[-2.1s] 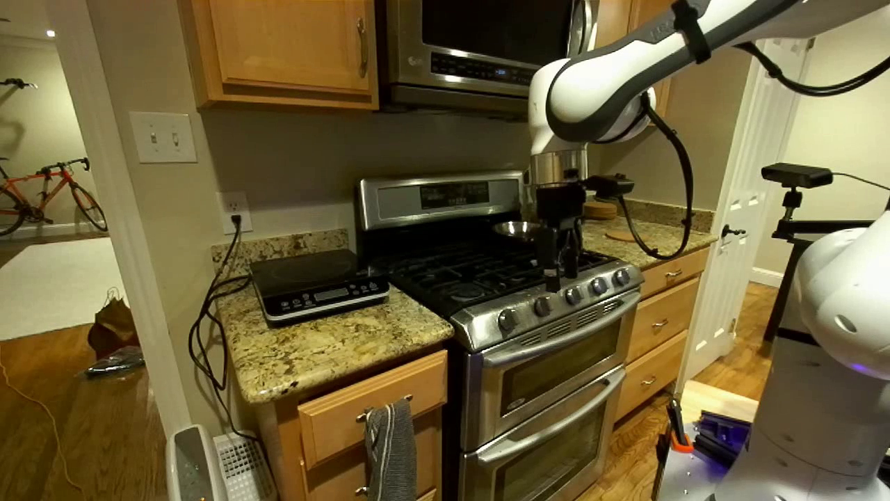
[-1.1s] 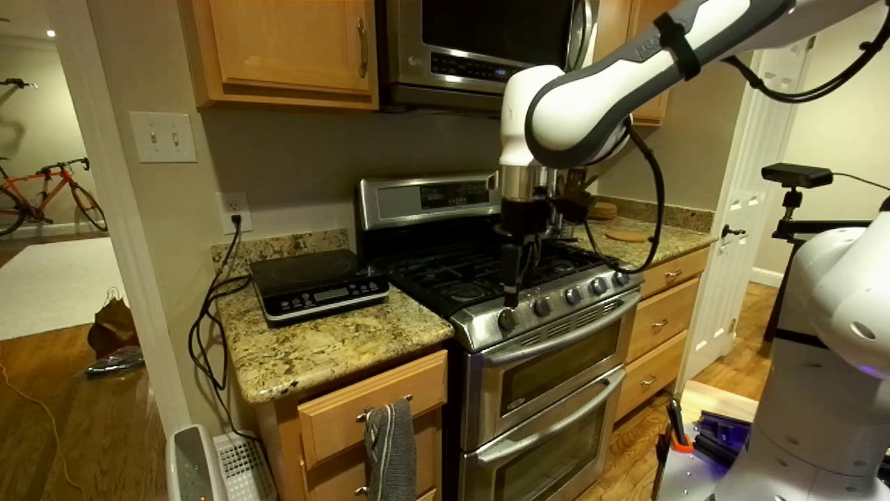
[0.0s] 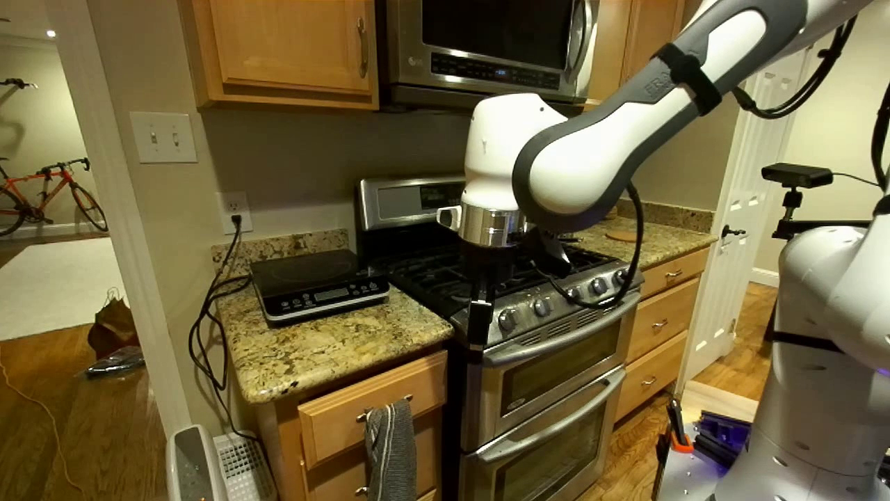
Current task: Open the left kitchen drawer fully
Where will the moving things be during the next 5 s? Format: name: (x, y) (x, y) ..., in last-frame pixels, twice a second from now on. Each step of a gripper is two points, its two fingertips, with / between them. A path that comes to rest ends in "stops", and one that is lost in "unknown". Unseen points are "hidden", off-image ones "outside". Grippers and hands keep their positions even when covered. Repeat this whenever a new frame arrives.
gripper: (477, 326)/(473, 357) (455, 334)/(458, 371) (416, 336)/(426, 379) (409, 324)/(419, 367) (398, 339)/(409, 381) (390, 362)/(400, 401) (383, 357)/(397, 395) (380, 367)/(397, 406) (381, 362)/(396, 401) (382, 369)/(397, 407) (377, 369)/(392, 407)

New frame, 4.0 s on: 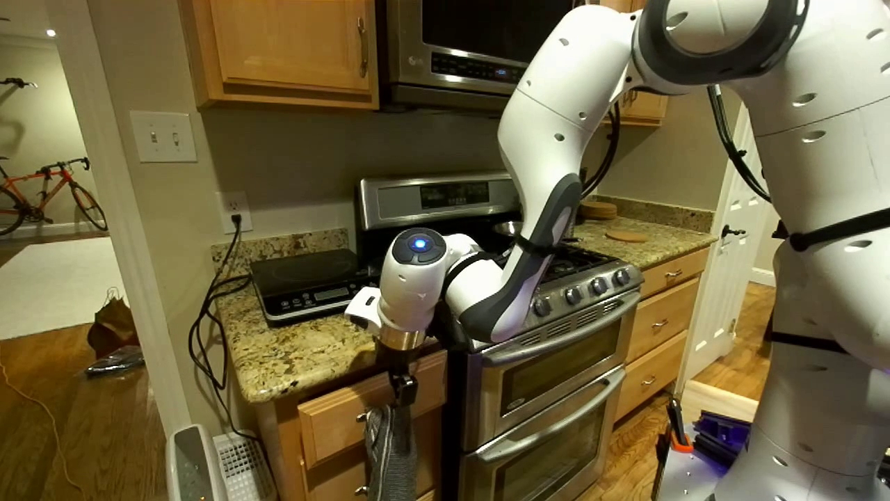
gripper: (381, 362)/(396, 401) (382, 369)/(397, 407) (377, 369)/(392, 407) (377, 375)/(391, 413) (374, 376)/(389, 415) (367, 399)/(385, 440) (365, 380)/(381, 420) (371, 373)/(387, 412) stops

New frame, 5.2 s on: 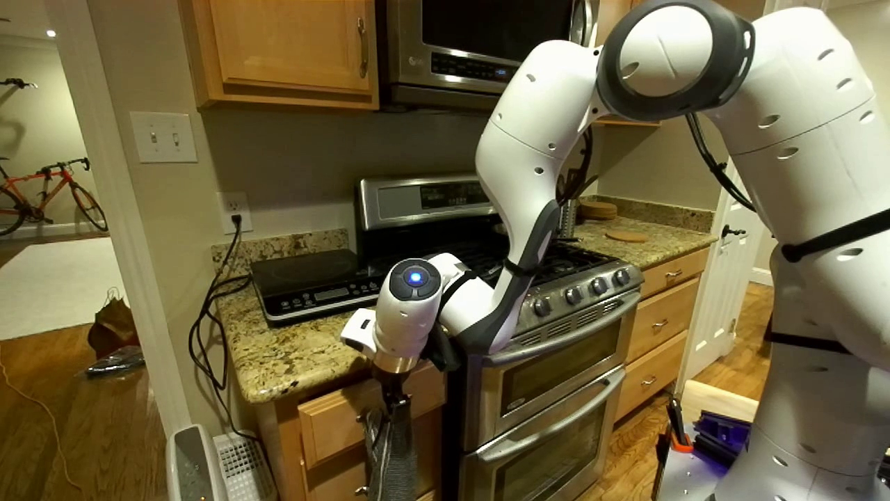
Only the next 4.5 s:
wooden drawer with metal handle: (374, 406) (376, 409) (377, 412) (380, 416) (387, 424) (394, 432) (399, 437) stops
gray striped towel: (391, 452) (393, 455) (396, 457) (401, 461) (415, 470) (429, 479) (439, 484) (446, 487) stops
gripper: (374, 376)/(389, 415) (374, 376)/(389, 416) (374, 377)/(389, 417) (373, 390)/(390, 430) (390, 418)/(411, 460) (404, 419)/(428, 463) (417, 438)/(444, 484) (409, 418)/(436, 459) (406, 369)/(430, 401) (406, 359)/(429, 389)

